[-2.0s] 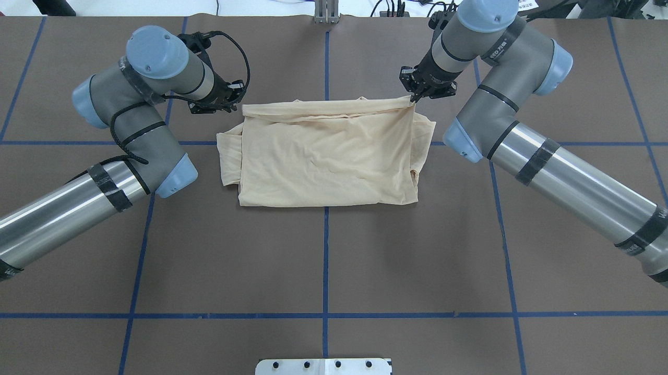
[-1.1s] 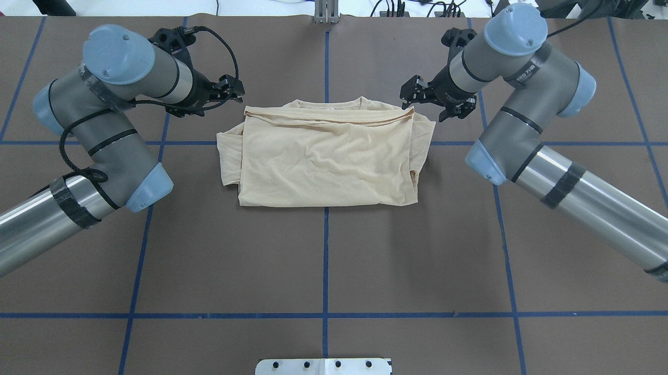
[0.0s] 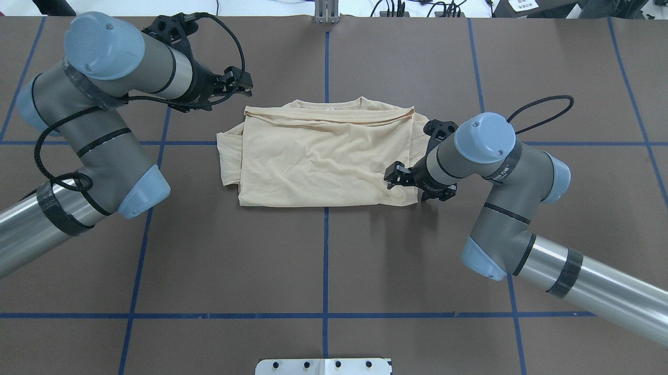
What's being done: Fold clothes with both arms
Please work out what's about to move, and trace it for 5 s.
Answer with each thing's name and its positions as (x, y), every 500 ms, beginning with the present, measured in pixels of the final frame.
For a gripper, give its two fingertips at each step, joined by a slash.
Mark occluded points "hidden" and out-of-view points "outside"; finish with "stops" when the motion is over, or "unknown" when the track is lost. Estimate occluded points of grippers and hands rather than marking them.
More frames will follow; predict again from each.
cream T-shirt: (327, 154) (327, 154) (327, 154) (327, 154) (327, 154) (336, 164) (372, 201) (391, 231) (403, 250) stops
robot's left gripper: (212, 105)/(249, 93) (211, 106)/(248, 94) (211, 107)/(248, 94) (212, 107)/(248, 94) (212, 107)/(249, 95) (213, 107)/(249, 94) (211, 108)/(248, 95) (209, 110)/(246, 97) (218, 123)/(255, 111) (265, 194)/(301, 176) (277, 254)/(312, 233)
robot's right gripper: (390, 186)/(422, 197) (389, 190)/(420, 201) (389, 197)/(420, 207) (395, 199)/(413, 205) (405, 200)/(406, 200) (422, 212)/(423, 212) (454, 263)/(455, 264) (466, 329)/(467, 329) (460, 332)/(472, 337) (450, 231)/(486, 246) (440, 180)/(478, 193)

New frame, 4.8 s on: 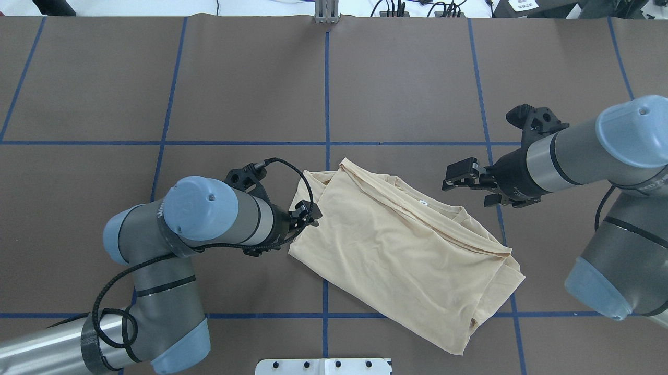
cream T-shirt: (403, 250) (403, 250) (403, 250) (403, 250) (403, 250) (403, 250) (388, 240) (367, 221) (350, 202) (344, 196) (344, 196)
robot's left gripper: (279, 241)/(314, 220) (274, 261)/(309, 240) (286, 259)/(317, 241) (288, 258)/(313, 243) (292, 255)/(308, 246) (298, 247)/(299, 247) (288, 204)/(289, 204) (287, 146)/(287, 146) (292, 113)/(292, 113) (270, 105)/(292, 93) (234, 112)/(270, 98)
robot's right gripper: (445, 189)/(483, 204) (435, 176)/(474, 188) (435, 176)/(473, 188) (434, 177)/(473, 189) (434, 178)/(473, 190) (435, 178)/(473, 190) (436, 178)/(474, 190) (436, 178)/(474, 191) (436, 177)/(474, 190) (429, 184)/(467, 194) (389, 211)/(431, 212)

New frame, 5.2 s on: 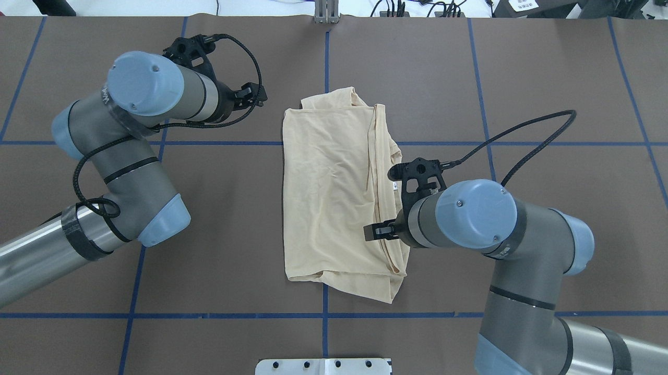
robot's right gripper: (376, 232)/(415, 226) (375, 256)/(406, 244) (380, 264)/(402, 253) (388, 268)/(401, 261) (391, 269)/(401, 264) (397, 266)/(397, 265) (404, 275)/(404, 275) (421, 274)/(421, 273) (410, 254)/(435, 252) (385, 216)/(424, 212) (388, 204)/(426, 199)

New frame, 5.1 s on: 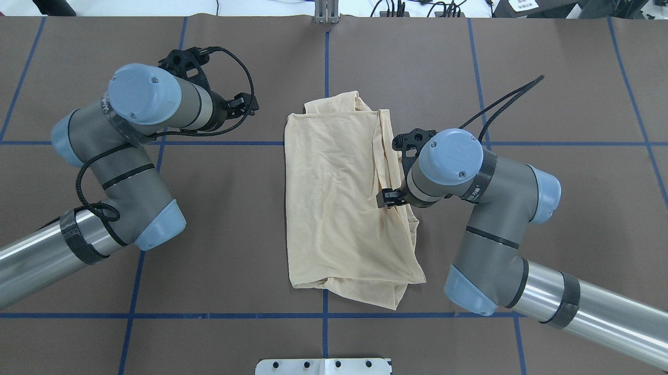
robot's right gripper: (389, 205)/(427, 199) (388, 205)/(425, 198) (389, 207)/(425, 199) (399, 203)/(436, 197) (415, 192)/(452, 185) (388, 163)/(426, 157) (372, 150)/(407, 143) (374, 163)/(408, 155) (385, 162)/(420, 156) (398, 163)/(433, 157) (401, 158)/(436, 153)

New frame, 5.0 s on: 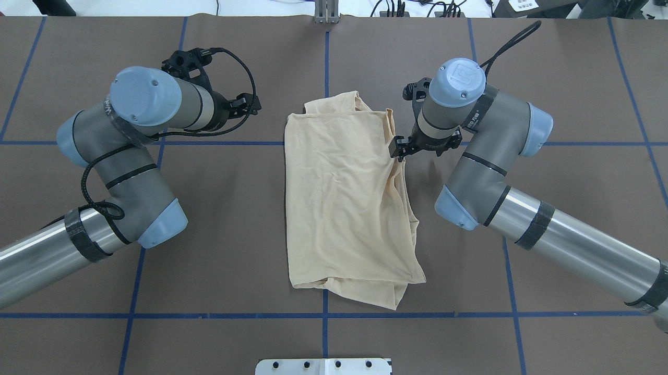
robot's left gripper: (219, 123)/(254, 111) (220, 121)/(254, 109) (222, 122)/(256, 110) (223, 123)/(258, 111) (224, 123)/(259, 110) (223, 121)/(258, 110) (224, 122)/(259, 110) (226, 122)/(261, 109) (253, 167)/(287, 148) (285, 254)/(317, 230) (286, 281)/(316, 258)
robot's right gripper: (401, 159)/(436, 153) (399, 151)/(434, 146) (399, 156)/(435, 153) (384, 146)/(420, 142) (381, 137)/(416, 131) (384, 134)/(417, 126) (411, 126)/(444, 116) (412, 120)/(447, 112) (420, 142)/(458, 142) (432, 171)/(471, 176) (426, 182)/(465, 190)

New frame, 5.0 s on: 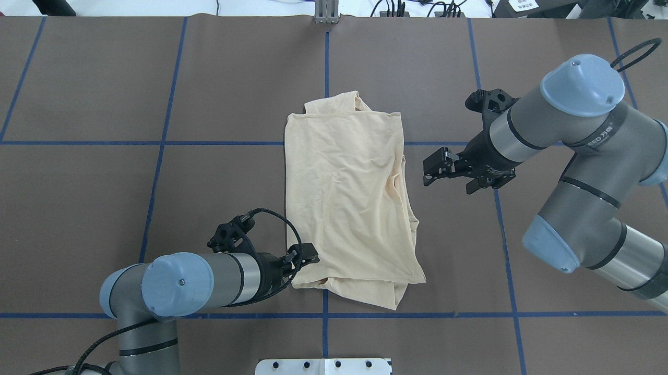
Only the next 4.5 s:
robot's left gripper: (286, 280)/(316, 257) (287, 287)/(318, 264) (291, 288)/(320, 267) (295, 286)/(319, 269) (306, 279)/(311, 276) (310, 276)/(311, 276) stops
robot's right gripper: (426, 182)/(465, 189) (426, 184)/(466, 191) (426, 184)/(466, 191) (426, 184)/(465, 191) (426, 184)/(465, 191) (426, 185)/(465, 193) (403, 216)/(442, 231) (382, 265)/(419, 285) (380, 281)/(418, 302) (379, 279)/(416, 299)

